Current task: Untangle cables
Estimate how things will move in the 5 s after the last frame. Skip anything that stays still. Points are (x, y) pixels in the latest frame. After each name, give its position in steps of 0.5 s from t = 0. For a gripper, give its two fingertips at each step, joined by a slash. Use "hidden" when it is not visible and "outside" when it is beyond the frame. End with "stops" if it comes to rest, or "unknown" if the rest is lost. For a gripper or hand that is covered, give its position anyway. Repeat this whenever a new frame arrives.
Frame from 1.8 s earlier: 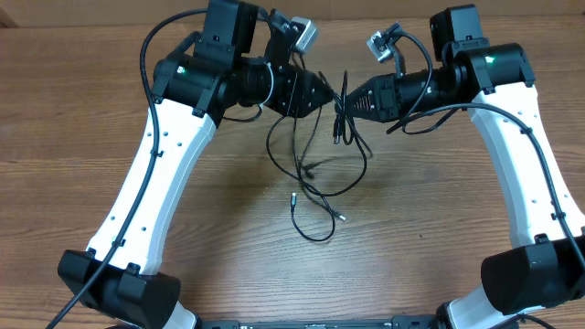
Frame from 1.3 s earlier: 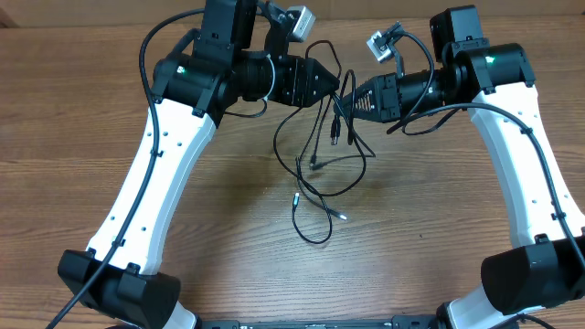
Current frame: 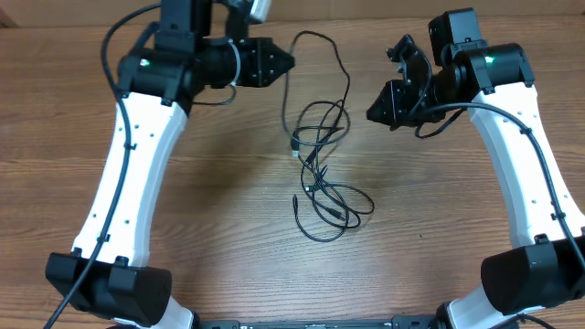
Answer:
black cable with silver USB plug: (319, 107) (311, 115) (314, 104) (320, 90) (327, 76) (465, 110) (573, 145) (561, 180) (549, 198) (538, 211) (538, 211)
robot's left gripper: (290, 63)/(290, 63) (283, 75)/(283, 75) (290, 51)/(290, 51) (289, 54)/(290, 54) (314, 52)/(315, 52) (388, 55)/(403, 70) (284, 87)/(312, 98) (229, 98)/(262, 102) (215, 116)/(254, 118) (180, 141)/(227, 137) (181, 143)/(231, 133)
robot's right gripper: (374, 116)/(381, 116) (368, 106)/(400, 105) (343, 94)/(371, 86) (346, 82)/(346, 82) (421, 55)/(421, 55) outside outside (564, 131)/(581, 148) (486, 115)/(521, 141) (442, 128)/(489, 144) (377, 139)/(425, 141)

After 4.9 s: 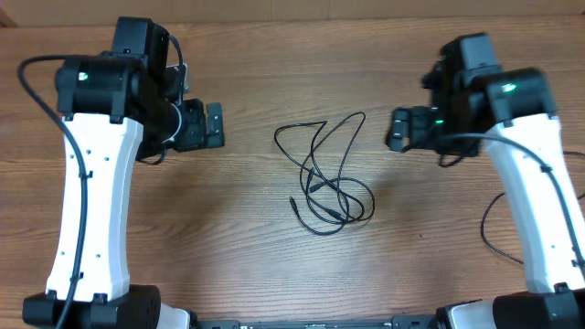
thin black cable: (339, 175) (339, 175) (339, 175) (343, 175) (349, 172) (355, 169) (471, 122) (550, 120) (545, 154) (546, 182) (550, 188)
looped black cable: (314, 181) (314, 181) (314, 181) (314, 181) (305, 179) (296, 177) (207, 163) (240, 171) (252, 171) (290, 160) (305, 171)
robot's left gripper: (170, 148)/(223, 139) (248, 126)/(291, 124) (285, 140)/(326, 147) (288, 142)/(329, 150) (297, 156)/(330, 154) (289, 146)/(290, 146) (207, 111)/(207, 111) (241, 122)/(242, 122) (267, 115)/(267, 115) (312, 104)/(313, 104) (298, 105)/(323, 112)
robot's right gripper: (391, 140)/(441, 144) (340, 136)/(377, 140) (341, 151)/(359, 156) (355, 152)/(355, 152) (367, 145)/(367, 145) (389, 148)/(389, 148) (534, 51)/(534, 51) outside outside (539, 92)/(571, 120) (456, 100)/(491, 120)

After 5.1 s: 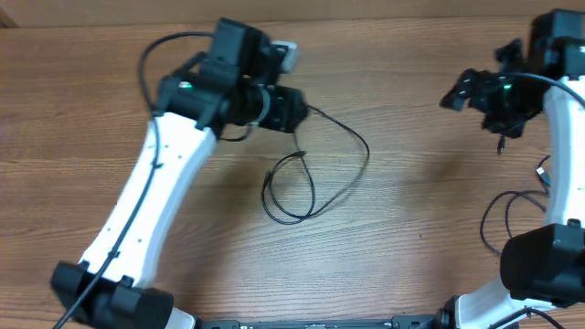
looped black cable: (308, 174) (307, 172) (305, 171) (304, 171) (302, 170) (303, 169) (346, 171) (469, 174) (560, 185) (534, 218) (536, 219)
robot's left gripper: (278, 107)/(303, 112) (184, 116)/(214, 109) (184, 115)/(215, 107) (185, 116)/(215, 109) (187, 116)/(216, 109) (187, 116)/(217, 109) (187, 116)/(217, 109) (173, 118)/(207, 110) (154, 120)/(192, 113) (153, 120)/(192, 112) (160, 131)/(211, 126)
robot's right gripper: (442, 106)/(479, 124) (351, 152)/(389, 157) (305, 189)/(339, 195) (297, 189)/(321, 195) (308, 195)/(315, 196) (313, 199)/(314, 199) (340, 183)/(340, 183) (513, 113)/(513, 113) outside (571, 119)/outside (424, 120)/(468, 131)

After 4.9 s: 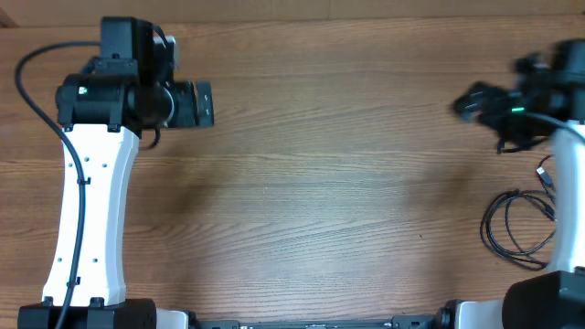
robot's left gripper: (159, 112)/(210, 108) (154, 182)/(208, 174) (137, 194)/(195, 190) (133, 228)/(192, 224) (134, 232)/(192, 227) (134, 232)/(192, 228) (134, 232)/(192, 228) (134, 232)/(192, 228) (134, 232)/(192, 228) (134, 232)/(192, 228) (133, 218)/(192, 214)
robot's right gripper: (452, 109)/(494, 127) (395, 146)/(444, 151) (426, 163)/(478, 168) (433, 193)/(485, 199) (435, 192)/(487, 199) (445, 169)/(498, 168) (441, 173)/(493, 171) (423, 184)/(474, 180) stops

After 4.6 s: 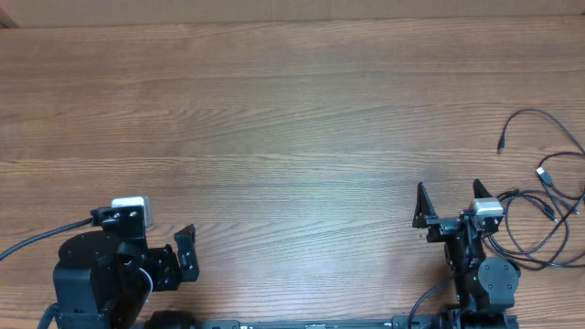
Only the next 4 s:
robot's left gripper: (134, 232)/(192, 228) (134, 210)/(192, 207) (149, 192)/(201, 192) (150, 188)/(200, 186) (157, 193)/(206, 193) stops

